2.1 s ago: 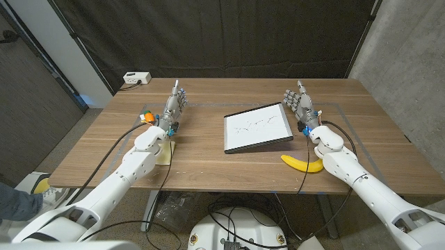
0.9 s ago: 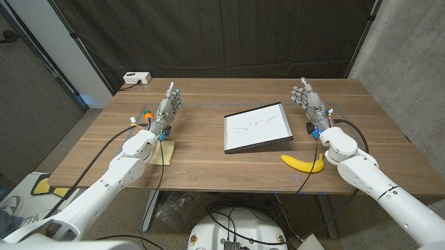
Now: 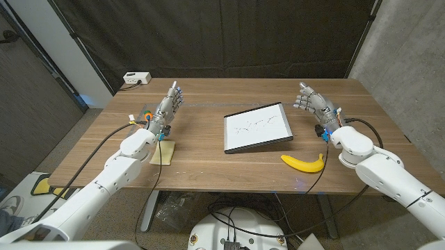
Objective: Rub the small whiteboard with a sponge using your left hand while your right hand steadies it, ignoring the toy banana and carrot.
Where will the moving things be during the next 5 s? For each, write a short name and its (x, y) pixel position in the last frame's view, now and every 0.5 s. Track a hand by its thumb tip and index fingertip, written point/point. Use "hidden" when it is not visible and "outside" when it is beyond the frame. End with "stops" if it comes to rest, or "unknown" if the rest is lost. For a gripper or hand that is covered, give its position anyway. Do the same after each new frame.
right robot hand: (301, 83)/(298, 97) (298, 86)/(299, 95) (298, 90)/(300, 101) (297, 91)/(300, 104) (293, 98)/(298, 111) (288, 104)/(295, 115) (283, 107)/(289, 117) (280, 110)/(286, 119) (279, 114)/(284, 120) (278, 117)/(284, 121) (277, 119)/(283, 122)

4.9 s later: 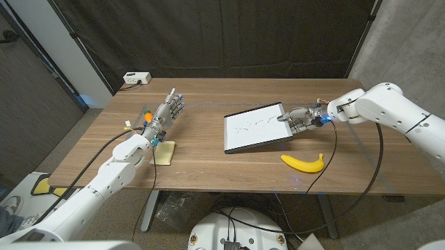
left robot hand: (174, 89)/(181, 95) (174, 90)/(181, 96) (175, 91)/(181, 97) (175, 91)/(181, 97) (174, 91)/(181, 97) (174, 91)/(181, 97) (175, 90)/(182, 96) (180, 86)/(185, 91) (181, 88)/(184, 90) (181, 92)/(181, 90) (182, 101)/(177, 91)

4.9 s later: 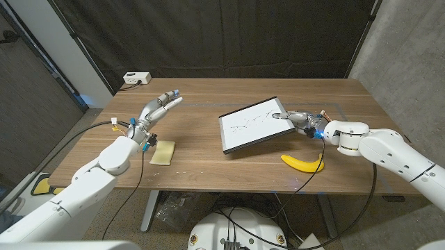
left robot hand: (182, 99)/(178, 91) (183, 109)/(175, 93) (181, 119)/(170, 99) (179, 130)/(170, 107) (175, 142)/(168, 115) (168, 149)/(166, 122) (166, 154)/(168, 127) (162, 155)/(168, 128) (159, 155)/(166, 127) (158, 157)/(165, 129) (156, 161)/(163, 134)

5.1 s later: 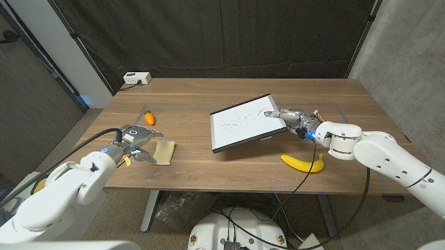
pale yellow sponge: (163, 153) (163, 153) (163, 153) (163, 152) (166, 151) (170, 148) (173, 146) (175, 145) stops
left robot hand: (156, 162)/(163, 135) (156, 164)/(164, 138) (158, 165)/(166, 139) (162, 165)/(170, 140) (165, 163)/(171, 140) (170, 159)/(174, 141) (173, 156)/(177, 141) (175, 151)/(178, 142) stops

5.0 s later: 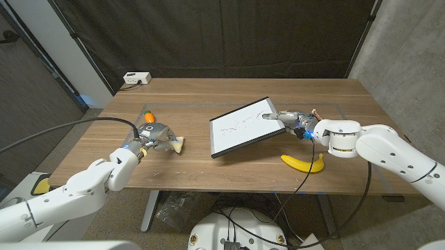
pale yellow sponge: (176, 144) (177, 139) (179, 129) (194, 119) (212, 115) (223, 117) (229, 120) (235, 122) (240, 119) (240, 120) (234, 124)
left robot hand: (173, 149)/(177, 141) (173, 143)/(178, 136) (175, 133)/(181, 126) (190, 122)/(195, 115) (205, 118)/(212, 112) (214, 120)/(223, 114) (221, 122)/(230, 117) (227, 124)/(237, 120) (232, 122)/(241, 117) (232, 122)/(242, 117) (227, 125)/(236, 121)

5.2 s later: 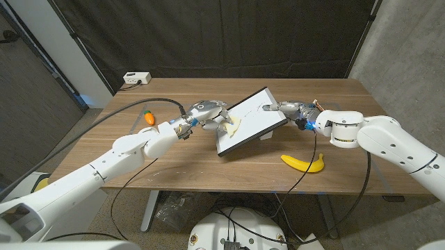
pale yellow sponge: (231, 126) (232, 124) (238, 121) (246, 115) (248, 118) (242, 126) (235, 131) (233, 131) (241, 127) (249, 117) (252, 113)
left robot hand: (223, 127)/(232, 123) (224, 127)/(234, 122) (230, 123)/(239, 118) (238, 116)/(247, 112) (239, 119)/(248, 115) (234, 128)/(243, 124) (228, 133)/(237, 129) (226, 133)/(235, 129) (234, 128)/(243, 124) (241, 119)/(251, 114) (244, 115)/(253, 111)

